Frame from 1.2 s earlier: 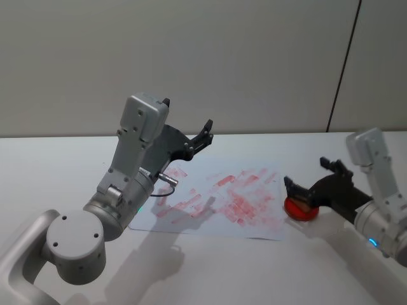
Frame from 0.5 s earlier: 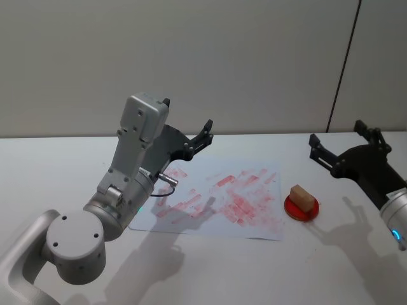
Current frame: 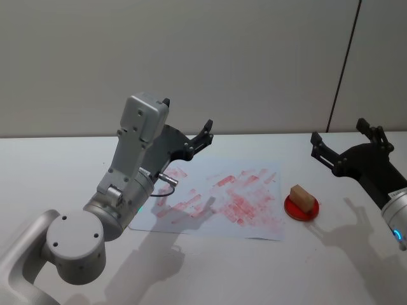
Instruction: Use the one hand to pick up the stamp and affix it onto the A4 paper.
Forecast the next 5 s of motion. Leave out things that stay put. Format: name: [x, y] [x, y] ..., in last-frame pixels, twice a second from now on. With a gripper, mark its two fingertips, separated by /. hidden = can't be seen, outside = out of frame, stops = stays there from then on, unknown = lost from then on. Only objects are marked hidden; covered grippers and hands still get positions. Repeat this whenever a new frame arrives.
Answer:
wooden stamp: [302, 198] [302, 198] [302, 198] [302, 198] [302, 198] [302, 198] [302, 198] [300, 199] [282, 198] [260, 197] [238, 196]
robot's right gripper: [316, 136]/[359, 123] [316, 136]/[359, 123] [323, 154]/[365, 141] [311, 177]/[349, 163] [292, 192]/[327, 176] [283, 200]/[316, 183] [286, 199]/[306, 188] [292, 196]/[300, 192] [286, 184]/[294, 180] [248, 170]/[256, 165] [227, 189]/[234, 184]

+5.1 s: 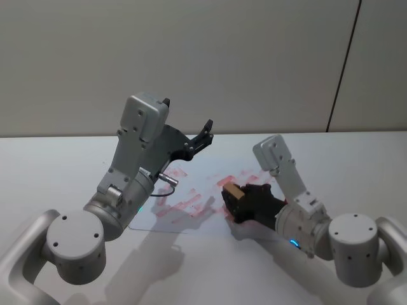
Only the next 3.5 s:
wooden stamp: [234, 196] [238, 191] [243, 186] [247, 182] [265, 185] [283, 188] [301, 191] [304, 197]
robot's right gripper: [226, 193]/[233, 188] [224, 203]/[231, 198] [228, 192]/[235, 187] [240, 179]/[247, 175] [267, 171]/[275, 168] [289, 179]/[296, 175] [293, 188]/[301, 184] [295, 195]/[305, 189]

